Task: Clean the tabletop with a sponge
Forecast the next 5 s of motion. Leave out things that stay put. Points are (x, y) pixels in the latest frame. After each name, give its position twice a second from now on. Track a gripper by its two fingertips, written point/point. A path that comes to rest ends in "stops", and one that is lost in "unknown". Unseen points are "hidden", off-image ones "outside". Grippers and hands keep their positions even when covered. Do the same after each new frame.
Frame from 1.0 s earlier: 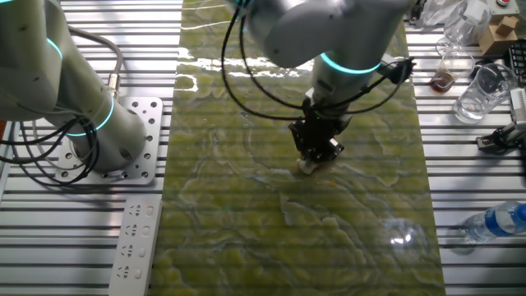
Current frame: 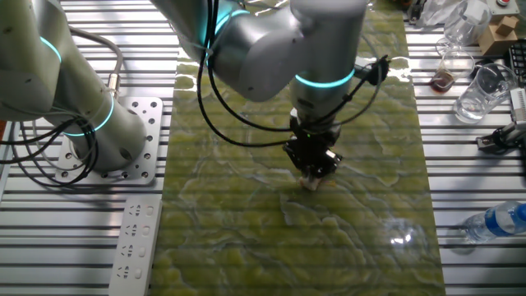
white sponge: (317, 173) (320, 179) (323, 186) (324, 188) (323, 186) (321, 180) (321, 174) (322, 167) (324, 160) (326, 152) (328, 145)
gripper: (308, 178)/(310, 179) (312, 184)/(314, 185) (317, 193)/(319, 194) (317, 193)/(319, 194) (315, 190)/(317, 191) (312, 184)/(314, 186) (312, 177)/(313, 178) (311, 169)/(312, 171) (314, 163)/(315, 165) (314, 157)/(315, 158) (315, 146)/(316, 148)

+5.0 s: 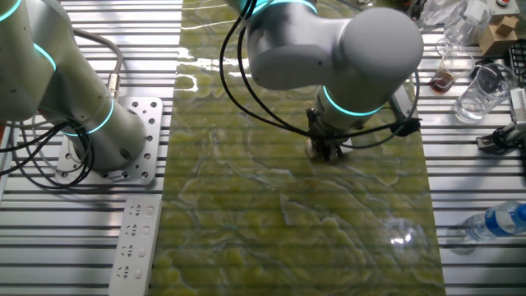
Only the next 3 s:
gripper: (315, 145)/(316, 147) (316, 140)/(316, 142) (316, 136)/(317, 138) (315, 133)/(317, 140) (312, 122)/(318, 143) (310, 122)/(317, 141) (313, 129)/(313, 131)

